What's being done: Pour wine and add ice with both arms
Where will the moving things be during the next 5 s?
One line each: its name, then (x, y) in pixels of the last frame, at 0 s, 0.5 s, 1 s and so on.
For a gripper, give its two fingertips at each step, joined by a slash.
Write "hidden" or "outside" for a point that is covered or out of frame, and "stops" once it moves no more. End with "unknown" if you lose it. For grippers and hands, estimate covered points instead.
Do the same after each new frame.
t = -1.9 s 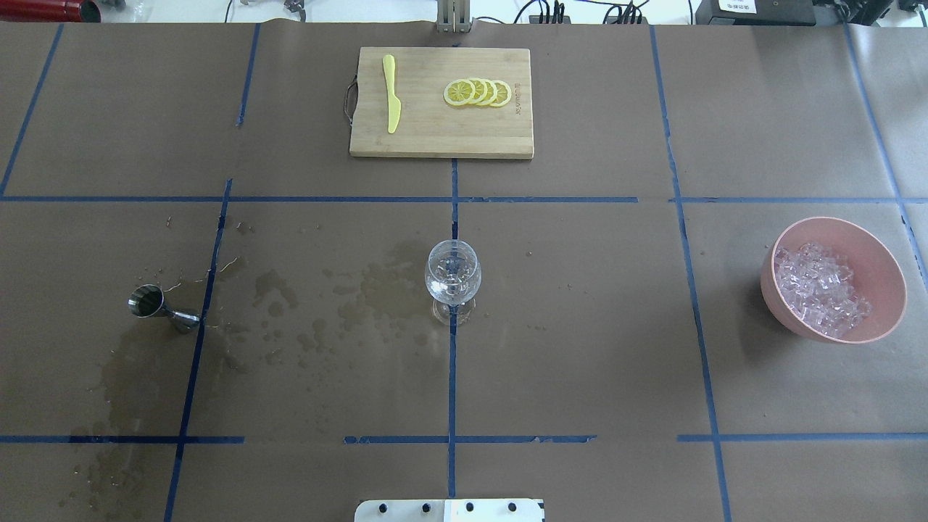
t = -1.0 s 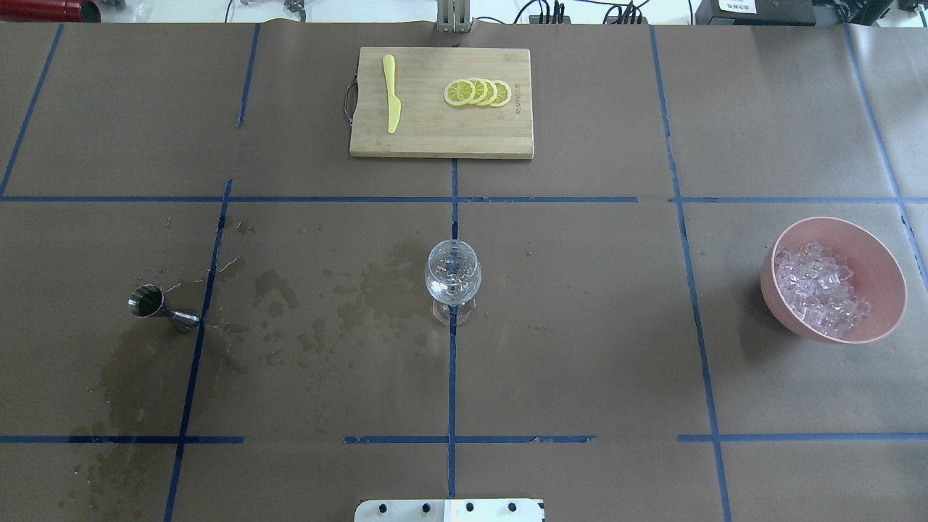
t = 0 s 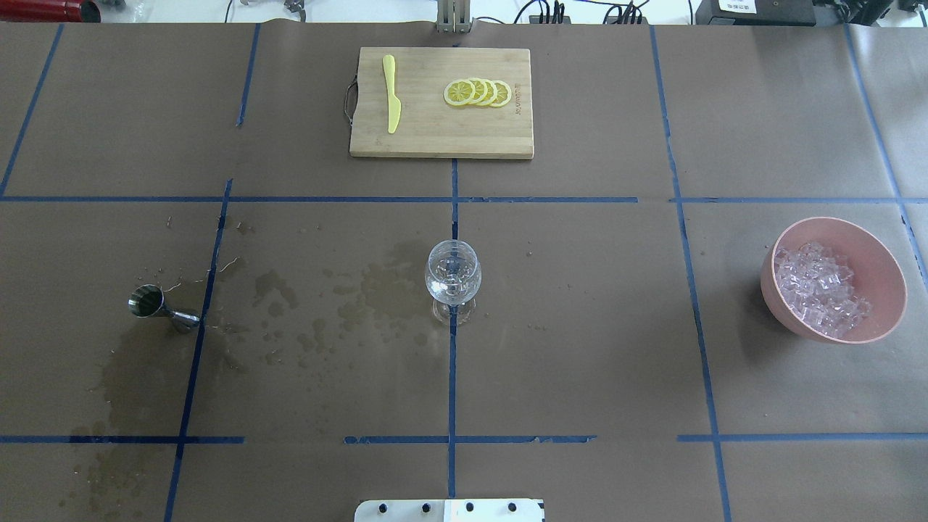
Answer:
robot's left gripper: outside (5, 122)/(54, 151) (83, 184)/(136, 206) (120, 247)/(175, 264) (124, 278)/(180, 293) (128, 293)/(183, 306) (136, 300)/(189, 312) (152, 305)/(189, 314) stops

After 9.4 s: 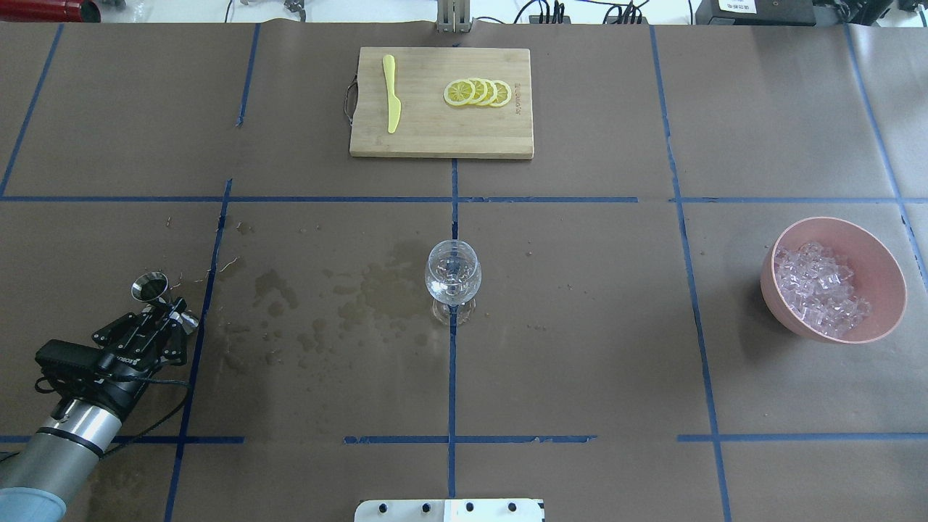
steel jigger: (165, 302) (179, 298) (192, 295) (255, 294) (338, 257) (359, 246) (383, 241) (402, 242) (415, 251) (423, 256) (422, 261)
robot's left gripper: (170, 300)/(182, 303) (165, 292)/(177, 295) (187, 285)/(199, 291) (268, 288)/(277, 299) (342, 258)/(347, 273) (361, 250)/(366, 264) (377, 247)/(383, 261) (392, 250)/(398, 263) (407, 263)/(414, 277) (407, 267)/(412, 281) (401, 270)/(406, 285)

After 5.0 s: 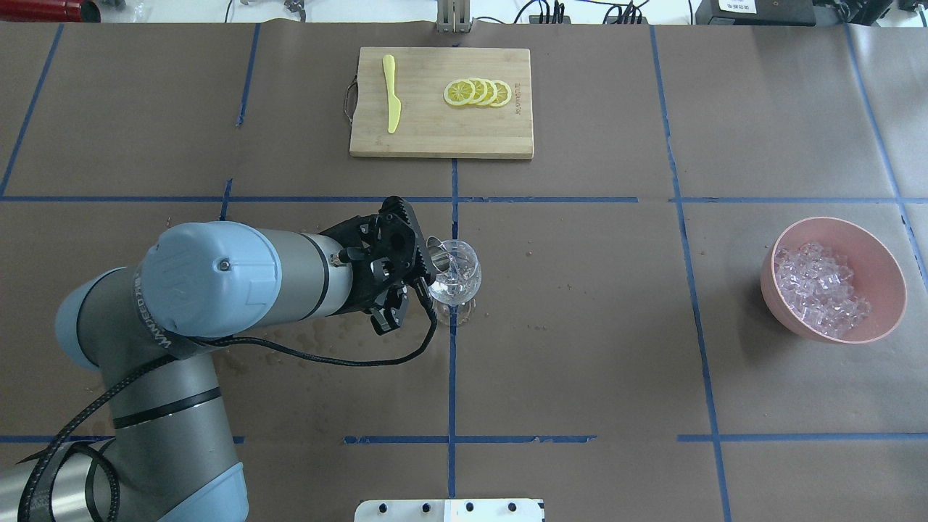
steel jigger: (422, 261) (417, 265) (422, 264) hidden hidden hidden hidden hidden hidden hidden (305, 179)
robot's left gripper: (401, 270)/(406, 285) (386, 275)/(390, 289) (388, 276)/(393, 291) (390, 275)/(394, 290) (390, 273)/(395, 288) (396, 264)/(401, 279) (388, 261)/(393, 276) (387, 259)/(392, 274) (385, 252)/(390, 268) (340, 201)/(347, 217) (289, 191)/(297, 206)

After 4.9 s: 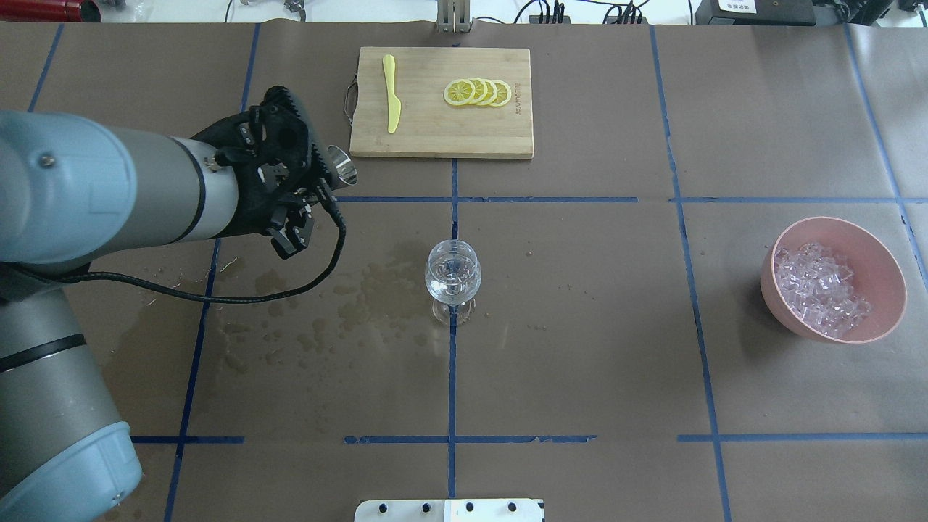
steel jigger: (328, 174) (250, 192) (172, 210) (107, 232) (121, 273) (139, 283) (148, 284) (153, 290) (158, 296) (160, 301) (161, 305)
robot's left gripper: (304, 189)/(312, 205) (247, 206)/(257, 218) (164, 205)/(175, 215) (119, 234)/(132, 239) (130, 272)/(143, 276) (152, 283)/(164, 286) (152, 280)/(164, 283) (156, 288)/(168, 290) (164, 293)/(176, 296) (167, 299)/(179, 302) (167, 302)/(180, 305)

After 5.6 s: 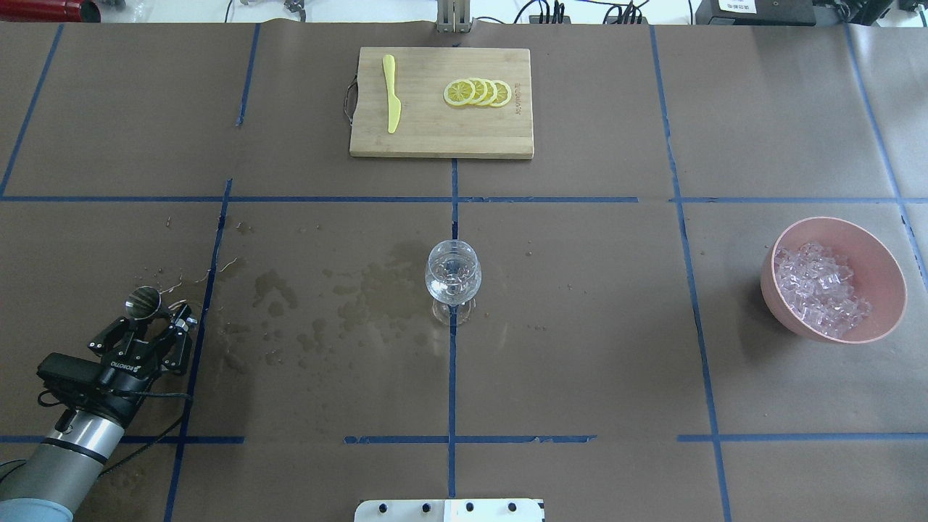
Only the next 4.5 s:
robot's left gripper: (162, 303)/(186, 309) (138, 301)/(188, 312) (121, 291)/(175, 300) (95, 275)/(153, 289) (90, 246)/(151, 269) (81, 179)/(144, 212) (46, 119)/(105, 160) outside outside outside

